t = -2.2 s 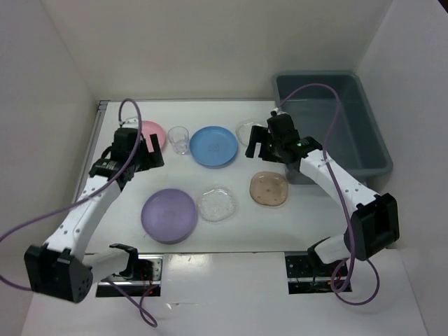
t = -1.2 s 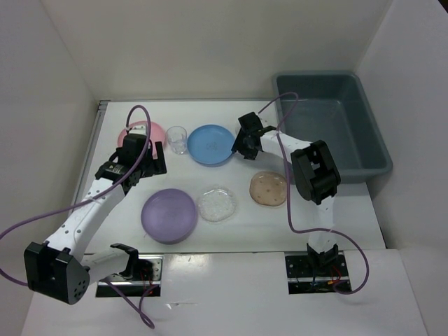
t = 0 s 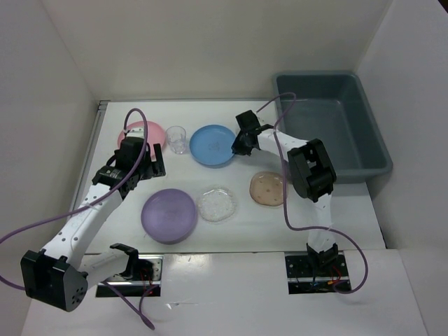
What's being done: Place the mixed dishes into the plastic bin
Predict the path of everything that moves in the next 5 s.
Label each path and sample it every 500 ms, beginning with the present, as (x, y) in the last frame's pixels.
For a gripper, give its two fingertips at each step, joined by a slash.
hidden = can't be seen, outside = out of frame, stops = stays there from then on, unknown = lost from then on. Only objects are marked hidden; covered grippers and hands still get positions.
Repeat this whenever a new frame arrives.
blue plate: (213, 145) (259, 110) (320, 102) (315, 125) stops
robot's right gripper: (234, 152)/(234, 152) (277, 99)/(277, 99) (338, 125)/(338, 125) (331, 139)/(331, 139) (325, 123)/(332, 133) (227, 130)/(239, 133) (235, 125)/(245, 125) (238, 138)/(247, 137) (245, 138)/(246, 138) (227, 132)/(227, 132) (307, 86)/(307, 86)

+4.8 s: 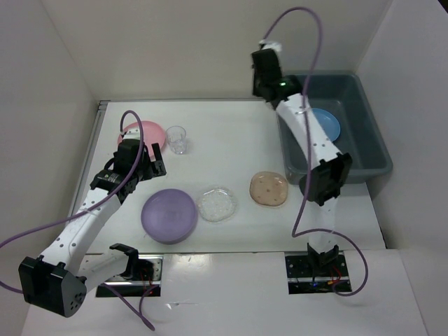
pink plate: (142, 139) (142, 139) (142, 139) (142, 139) (142, 139) (142, 139) (142, 139) (142, 139) (123, 121) (159, 109) (203, 119)
robot's left gripper: (138, 170)/(162, 166) (138, 170)/(162, 166) (138, 171)/(162, 166) (138, 171)/(162, 166) (128, 173)/(146, 159) (118, 170)/(126, 150) (122, 163)/(125, 147) (129, 163)/(131, 153) (122, 156)/(122, 156) (122, 123)/(122, 123) (183, 136)/(183, 136)
robot's right gripper: (263, 88)/(263, 88) (322, 109)/(322, 109) (310, 114)/(310, 114) (298, 104)/(313, 109) (243, 112)/(260, 114) (245, 137)/(261, 138) (251, 139)/(268, 141) (255, 142)/(272, 143) (254, 142)/(272, 144) (248, 142)/(266, 143) (242, 116)/(257, 116)

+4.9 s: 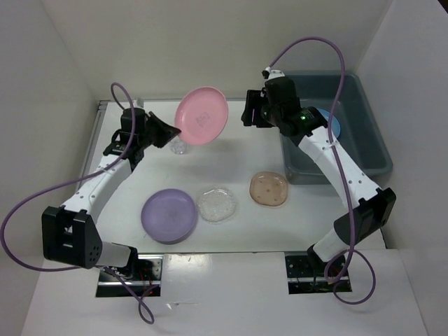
pink plate: (202, 116) (206, 127) (209, 137) (210, 139) (218, 131) (264, 125) (314, 119) stops
robot's left gripper: (179, 130)/(179, 130) (186, 147)/(186, 147) (186, 149)/(186, 149) (186, 149)/(186, 149) (182, 132)/(195, 117) (175, 149)/(189, 135) (164, 175)/(180, 162) (152, 185)/(169, 172) (148, 199)/(164, 184) stops
robot's right gripper: (243, 117)/(258, 118) (239, 117)/(252, 117) (233, 120)/(239, 120) (236, 127)/(236, 127) (243, 126)/(243, 126) (339, 112)/(339, 112) (337, 128)/(337, 128) (334, 121)/(343, 128) (249, 127)/(265, 129) (228, 182)/(239, 179) (230, 194)/(235, 192)

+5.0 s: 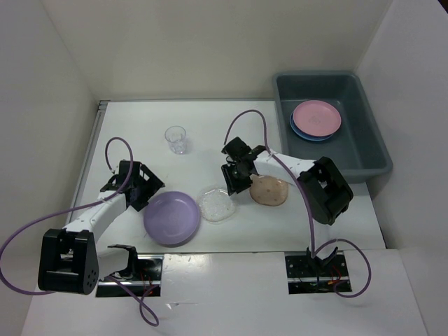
clear glass dish: (216, 204) (215, 206) (229, 136) (312, 101) (318, 116) stops
robot's left gripper: (148, 201)/(163, 186) (148, 201)/(163, 185) (148, 201)/(163, 186) (148, 201)/(162, 185) (148, 201)/(162, 185) (144, 204)/(155, 193) (145, 212)/(157, 200) (147, 201)/(160, 187) (149, 203)/(163, 190) (149, 200)/(163, 187) (146, 199)/(161, 185)
robot's right gripper: (229, 194)/(236, 192) (230, 196)/(230, 196) (248, 130)/(248, 130) (330, 105)/(330, 105) (334, 113)/(339, 117) (307, 100)/(319, 107) (271, 121)/(284, 125) (261, 134)/(274, 137) (224, 180)/(235, 177) (206, 214)/(215, 209) (197, 214)/(202, 212)

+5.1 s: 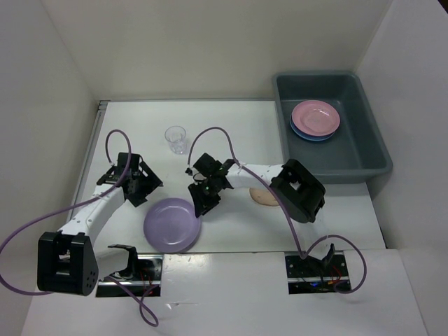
purple plate: (172, 225) (183, 219) (276, 93) (318, 104) (316, 110) stops
brown translucent dish: (269, 188) (269, 188) (269, 188) (269, 188) (269, 188) (269, 188) (269, 188) (269, 188) (269, 188) (265, 187) (254, 182)
clear drinking cup: (176, 140) (176, 140) (176, 140) (176, 140) (176, 140) (177, 139) (183, 137) (192, 134) stops
robot's left gripper: (146, 199)/(161, 185) (146, 198)/(160, 184) (145, 197)/(160, 183) (143, 192)/(159, 178) (142, 175)/(157, 162) (146, 160)/(160, 147) (154, 149)/(167, 137) (169, 146)/(182, 134) stops
robot's right gripper: (197, 216)/(201, 214) (207, 206)/(207, 206) (299, 103)/(299, 103) (334, 115)/(336, 116) (319, 103)/(329, 109) (256, 159)/(269, 161) (274, 187)/(289, 190) (264, 200)/(280, 202) (244, 195)/(258, 192) (253, 195)/(256, 194) (237, 185)/(237, 185)

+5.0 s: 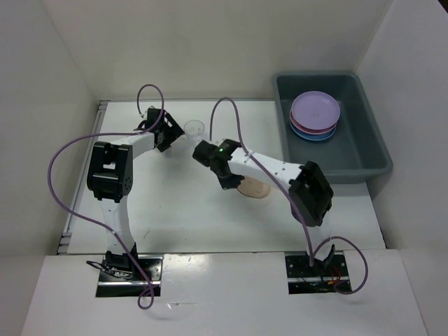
brown translucent dish: (253, 182) (293, 113) (308, 114) (316, 114) (311, 113) stops
clear drinking cup: (195, 134) (195, 134) (195, 134) (195, 133) (197, 132) (197, 132) (197, 132) (197, 132) (199, 132) (205, 137) (274, 112)
robot's left gripper: (171, 146)/(184, 134) (170, 148)/(183, 137) (170, 154)/(183, 143) (170, 156)/(183, 145) (188, 155)/(202, 145) (190, 160)/(205, 151) (166, 155)/(183, 145) (166, 159)/(183, 149) (166, 160)/(183, 150) (166, 166)/(182, 155) (167, 164)/(183, 153)
robot's right gripper: (237, 185)/(237, 185) (283, 101)/(283, 101) (300, 107)/(300, 107) (300, 97)/(313, 102) (241, 110)/(257, 114) (210, 110)/(224, 113) (195, 125)/(208, 126) (206, 125)/(210, 125) (208, 128)/(208, 128) (214, 129)/(214, 129) (286, 107)/(286, 107)

